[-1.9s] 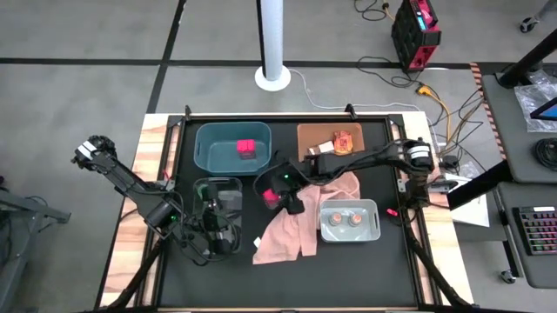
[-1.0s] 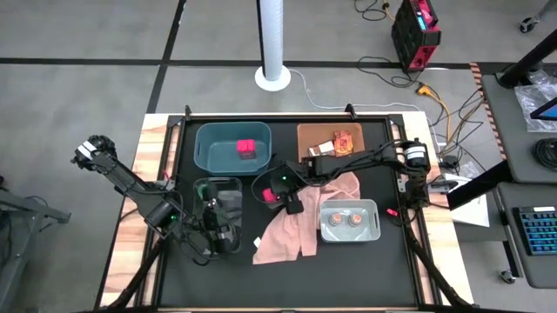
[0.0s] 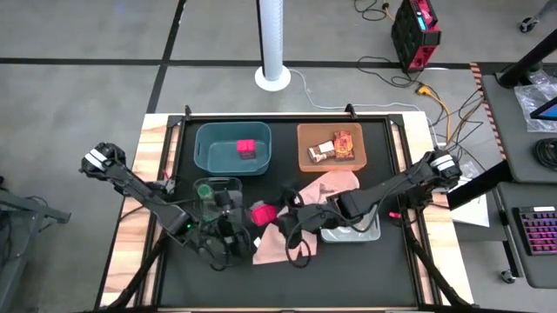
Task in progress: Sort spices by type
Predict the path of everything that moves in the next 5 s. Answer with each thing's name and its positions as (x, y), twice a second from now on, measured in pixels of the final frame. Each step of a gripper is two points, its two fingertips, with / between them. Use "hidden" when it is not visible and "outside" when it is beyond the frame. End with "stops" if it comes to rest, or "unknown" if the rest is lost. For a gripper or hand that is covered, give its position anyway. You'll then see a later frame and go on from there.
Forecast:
spice jar with pink cap: (262, 212) (262, 216) (262, 220) (266, 233) (269, 235) (268, 236) (270, 232) (272, 227) (272, 218) (251, 184) (220, 147)
left gripper: (245, 212)/(219, 196) (249, 222)/(224, 202) (252, 233)/(230, 207) (257, 246)/(249, 218) (259, 248)/(257, 219) (259, 246)/(256, 217) (262, 241)/(255, 212) (269, 240)/(258, 213) (266, 230)/(259, 211) (250, 194)/(240, 182) (229, 155)/(213, 149)
right gripper: (261, 220)/(264, 203) (274, 224)/(276, 203) (286, 229)/(287, 203) (283, 238)/(279, 213) (280, 242)/(277, 217) (278, 240)/(275, 217) (279, 236)/(277, 216) (280, 232)/(278, 214) (280, 227)/(281, 206) (284, 213)/(295, 192) (290, 202)/(309, 183)

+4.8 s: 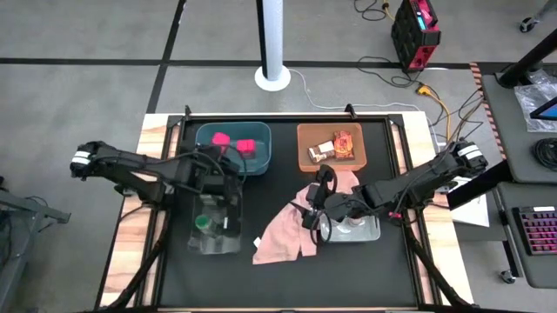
spice jar with pink cap: (221, 146) (217, 149) (218, 152) (222, 153) hidden hidden hidden (214, 156) stops
left gripper: (231, 154)/(214, 148) (227, 156)/(211, 151) (227, 159)/(211, 153) (230, 162)/(215, 154) (231, 163)/(214, 153) (232, 165)/(214, 152) (235, 187)/(215, 167) (248, 229)/(232, 203) (280, 243)/(285, 223) (257, 194)/(241, 171) (228, 185)/(225, 169)
right gripper: (290, 202)/(308, 183) (291, 202)/(310, 183) (292, 201)/(311, 183) (292, 201)/(311, 183) (292, 201)/(311, 183) (292, 201)/(311, 183) (289, 212)/(304, 189) (291, 234)/(287, 208) (292, 222)/(284, 194) (297, 208)/(288, 183) (319, 196)/(313, 169)

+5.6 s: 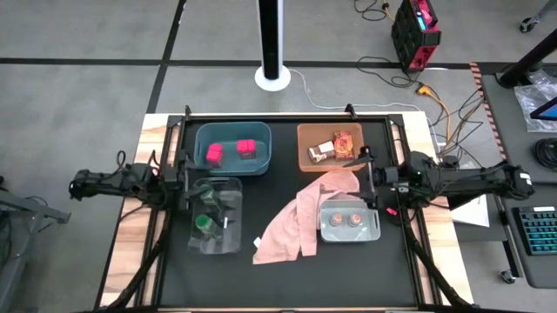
left gripper: (212, 189)/(211, 170) (233, 207)/(226, 182) stops
right gripper: (346, 193)/(343, 166) (355, 196)/(352, 171) (367, 198)/(366, 166) (370, 197)/(367, 165) (368, 199)/(365, 167) (359, 197)/(358, 169) (351, 195)/(351, 171) stops

